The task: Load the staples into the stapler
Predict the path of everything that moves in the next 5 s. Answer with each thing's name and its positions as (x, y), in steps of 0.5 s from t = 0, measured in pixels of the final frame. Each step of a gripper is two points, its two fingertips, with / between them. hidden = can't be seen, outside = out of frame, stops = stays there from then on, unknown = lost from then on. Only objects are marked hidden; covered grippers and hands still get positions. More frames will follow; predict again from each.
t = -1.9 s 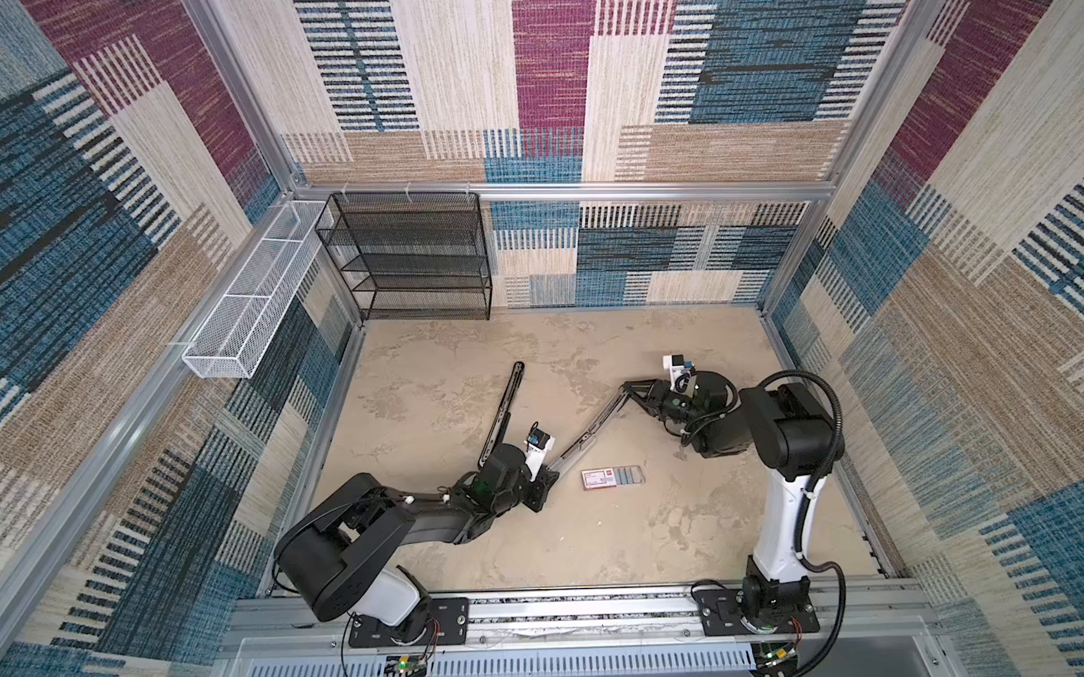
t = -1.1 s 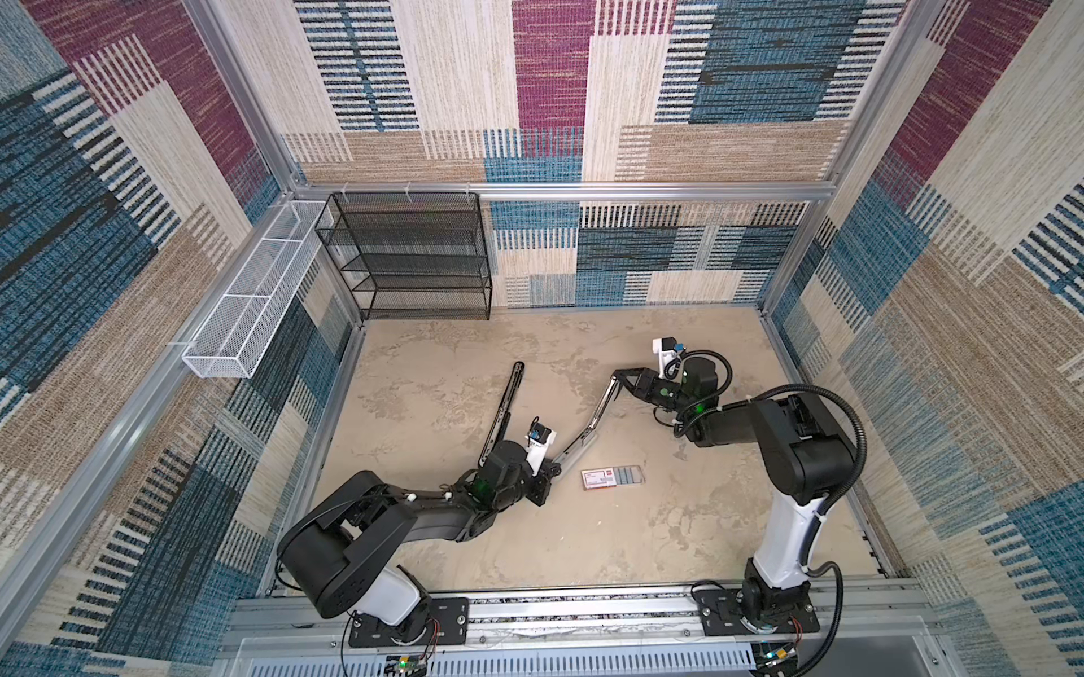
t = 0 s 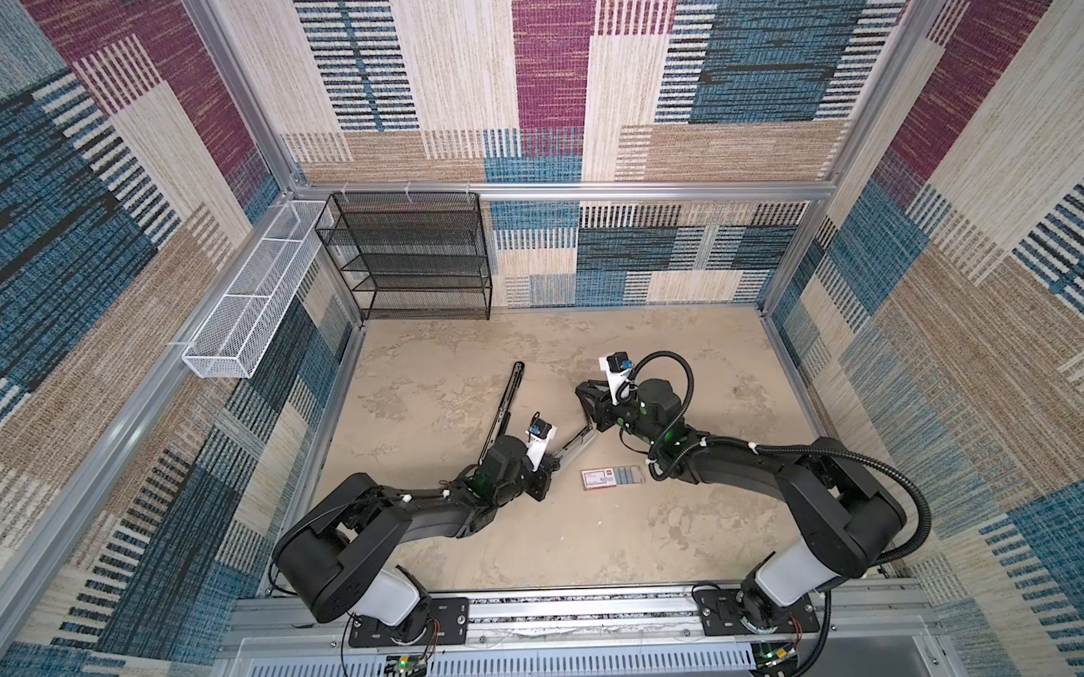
grey stapler: (574, 440) (571, 442) (569, 444) (567, 446) (566, 447) (565, 448) (564, 449) (564, 449) (568, 443) (576, 418) (578, 413)
robot's left gripper: (554, 458)/(558, 461) (553, 457)/(558, 460) (553, 456)/(557, 459) (553, 455)/(557, 458) (552, 453)/(557, 456) (552, 451)/(557, 454) (551, 449)/(556, 452) (552, 447)/(557, 451) (554, 448)/(558, 451) (563, 423)/(568, 426) (554, 427)/(567, 434)
robot's right gripper: (576, 391)/(585, 386) (570, 399)/(580, 393) (566, 407)/(576, 400) (563, 412)/(573, 404) (559, 418)/(570, 410) (555, 425)/(566, 416) (552, 430)/(563, 420) (549, 438)/(564, 425) (552, 448)/(576, 431) (585, 451)/(612, 437) (601, 444)/(629, 433)

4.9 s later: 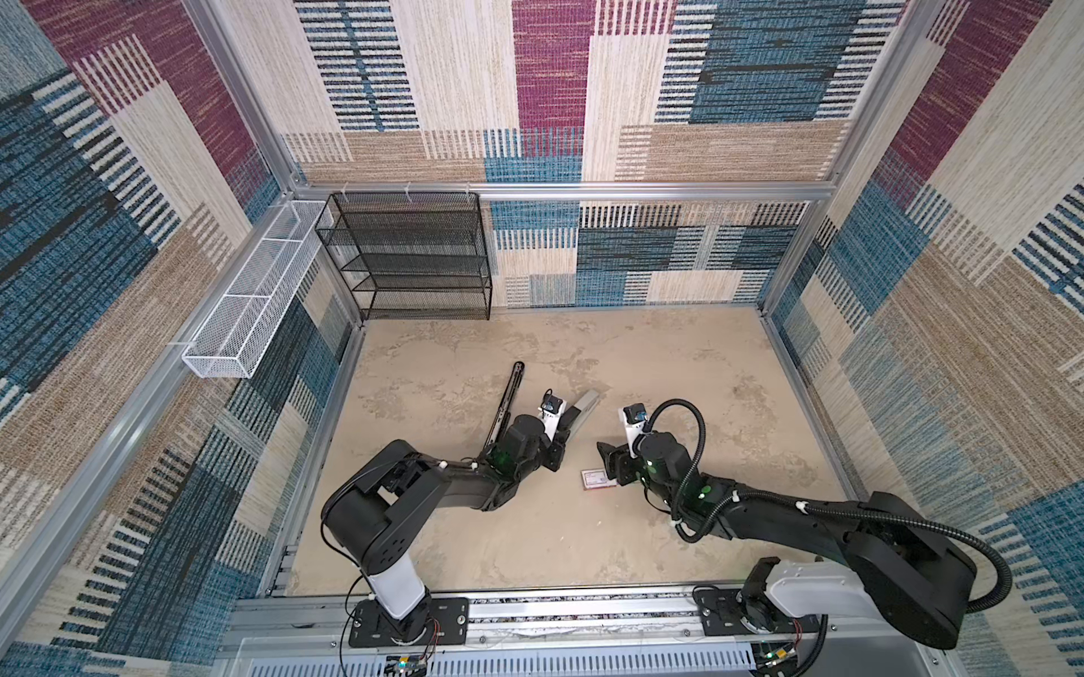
grey stapler: (578, 413) (578, 413) (581, 409) (585, 405) (591, 397) stops
long black stapler: (501, 416) (501, 416) (501, 416) (501, 416) (501, 416) (501, 416) (501, 416) (505, 414) (530, 416) (545, 418) (545, 418)
robot's left gripper: (555, 426)/(568, 433) (562, 404)/(577, 412) (563, 415)/(578, 424) (564, 423)/(574, 429) (573, 414)/(583, 419) (575, 393)/(592, 399) (496, 403)/(517, 407) (498, 413)/(507, 415) (534, 415)/(543, 417) (533, 407)/(549, 412) (526, 436)/(542, 439)

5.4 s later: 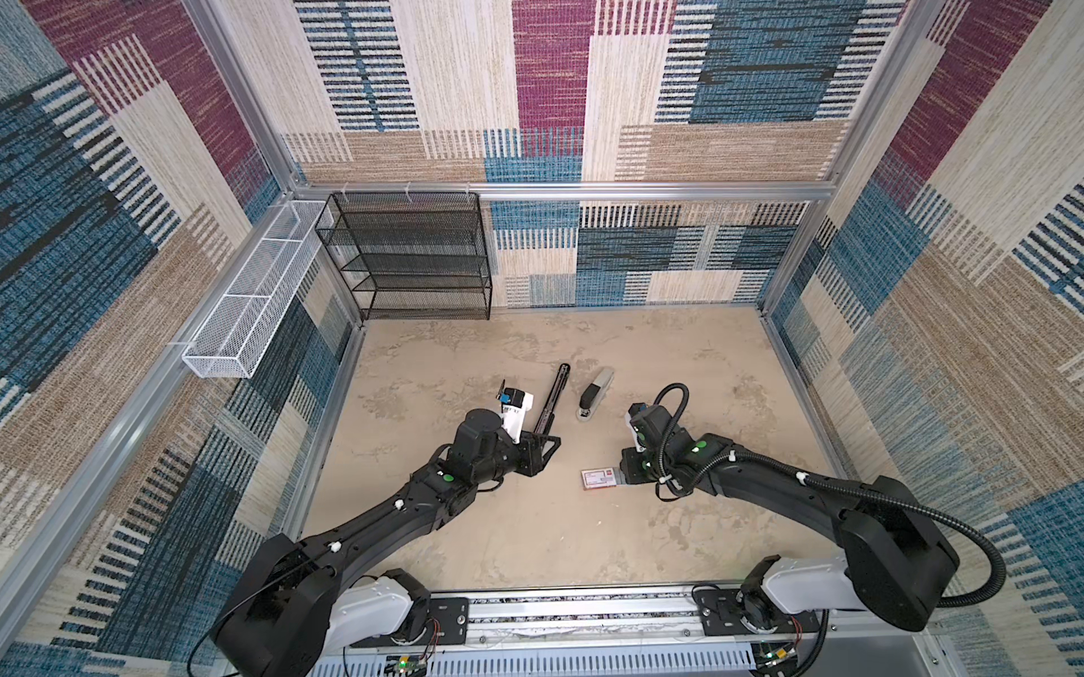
silver staple strip: hidden hidden hidden hidden hidden (622, 438) (599, 413) (590, 420) stops
robot's left gripper: (546, 438)/(559, 441) (558, 441)/(570, 444) (559, 443)/(570, 445) (560, 443)/(571, 445) (561, 444)/(570, 446) (554, 423)/(567, 423) (569, 393)/(571, 391) (579, 401)/(579, 402) (589, 407)/(588, 408) stops
robot's right gripper: (622, 466)/(631, 465) (630, 474)/(635, 474) (634, 478)/(638, 477) (633, 478)/(636, 478) (631, 478)/(632, 478) (627, 442)/(627, 442) (598, 415)/(598, 415) stops

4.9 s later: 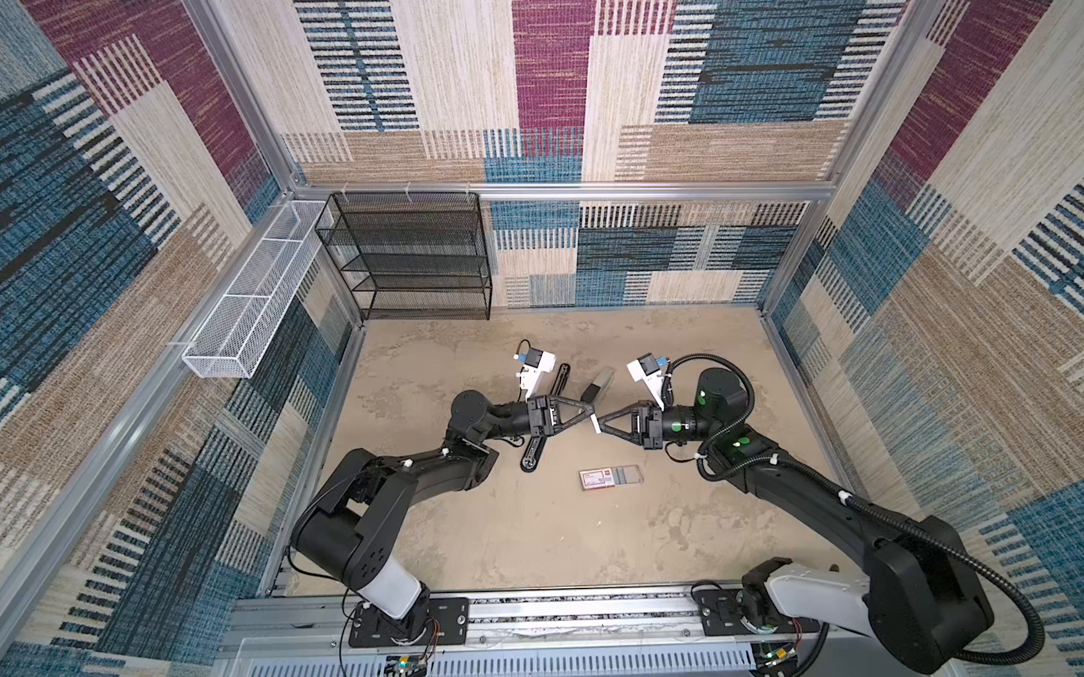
silver staple strip: (596, 423) (596, 423) (598, 423) (609, 425) (624, 428) (632, 430) (632, 430) (622, 426) (611, 425) (603, 425) (602, 424)
robot's left gripper: (593, 409)/(593, 410) (594, 411)/(594, 412) (594, 410)/(593, 410) (585, 406)/(584, 405) (593, 426)/(595, 426) (589, 454)/(592, 455) (581, 448)/(595, 451) (566, 413)/(576, 413) (592, 409)/(592, 411) (596, 413)/(596, 415) (602, 417)/(601, 418)
robot's right gripper: (597, 423)/(597, 423) (598, 423)/(598, 422) (600, 422)/(600, 422) (610, 424)/(610, 424) (627, 427)/(627, 426) (634, 427)/(634, 427) (634, 428)/(634, 428) (627, 425)/(627, 425) (612, 424)/(612, 424) (604, 424)/(604, 423) (602, 422)/(602, 422)

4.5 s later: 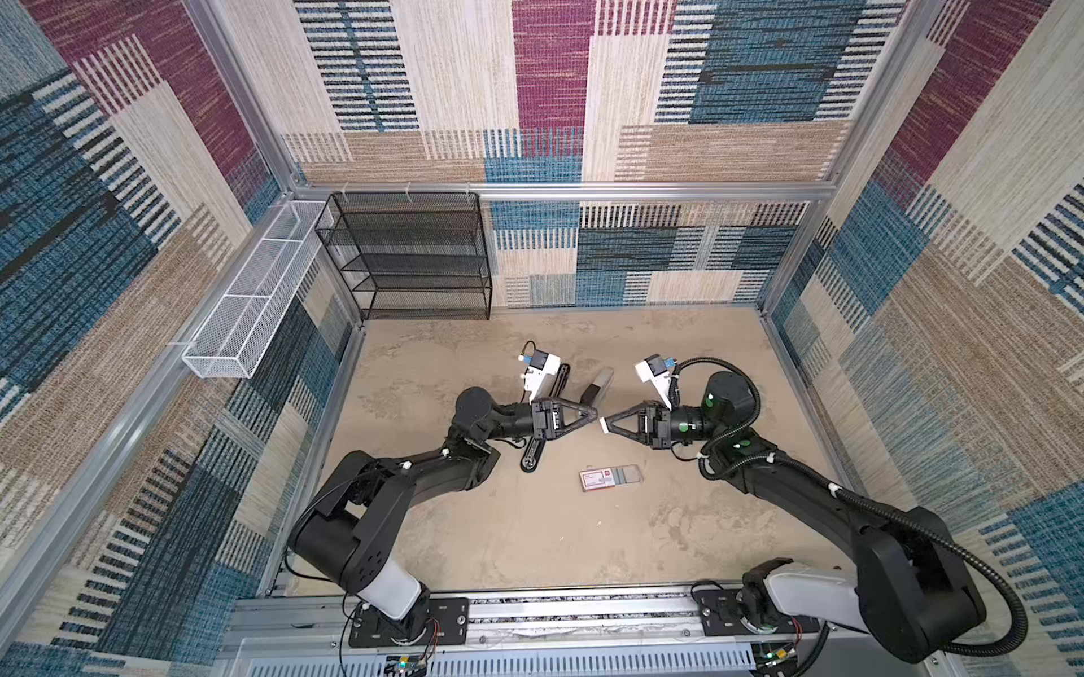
silver staple strip: (603, 425) (602, 424) (601, 423) (601, 423) (601, 424) (607, 423) (614, 425) (610, 438) (606, 447) stops
robot's left gripper: (596, 413)/(596, 415) (602, 417)/(601, 418) (601, 417)/(601, 417) (600, 415)/(600, 415) (597, 412)/(597, 412) (591, 408)/(591, 408) (576, 427)/(579, 427) (573, 456)/(577, 456) (565, 447)/(580, 448) (541, 445)/(556, 446) (548, 441)/(563, 442)
robot's right gripper: (604, 424)/(604, 423) (602, 422)/(602, 422) (602, 420)/(602, 420) (601, 419)/(601, 419) (602, 419)/(602, 419) (605, 422)/(605, 422) (614, 416)/(614, 416) (612, 440)/(613, 441) (612, 432)/(621, 433) (624, 465)/(631, 465) (624, 475)/(631, 474)

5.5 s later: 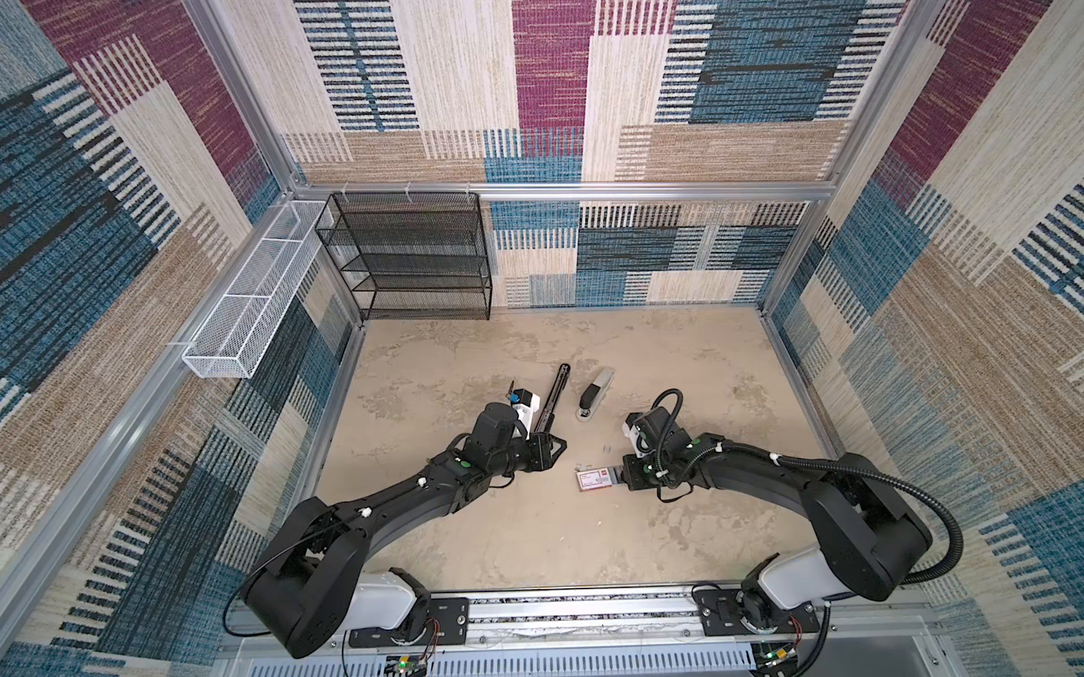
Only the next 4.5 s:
silver staple strip: (618, 476) (615, 476) (611, 474) (610, 474) (610, 461) (609, 429) (594, 430) stops
robot's left gripper: (552, 445)/(565, 445) (552, 446)/(565, 446) (552, 450)/(564, 449) (551, 450)/(563, 449) (549, 442)/(561, 440) (569, 405)/(573, 400) (585, 408)/(584, 409) (592, 417)/(591, 419) stops
robot's right gripper: (622, 478)/(627, 477) (619, 478)/(624, 477) (617, 477)/(621, 476) (617, 478)/(618, 477) (617, 467)/(617, 467) (611, 427)/(611, 427) (597, 431)/(597, 431) stops

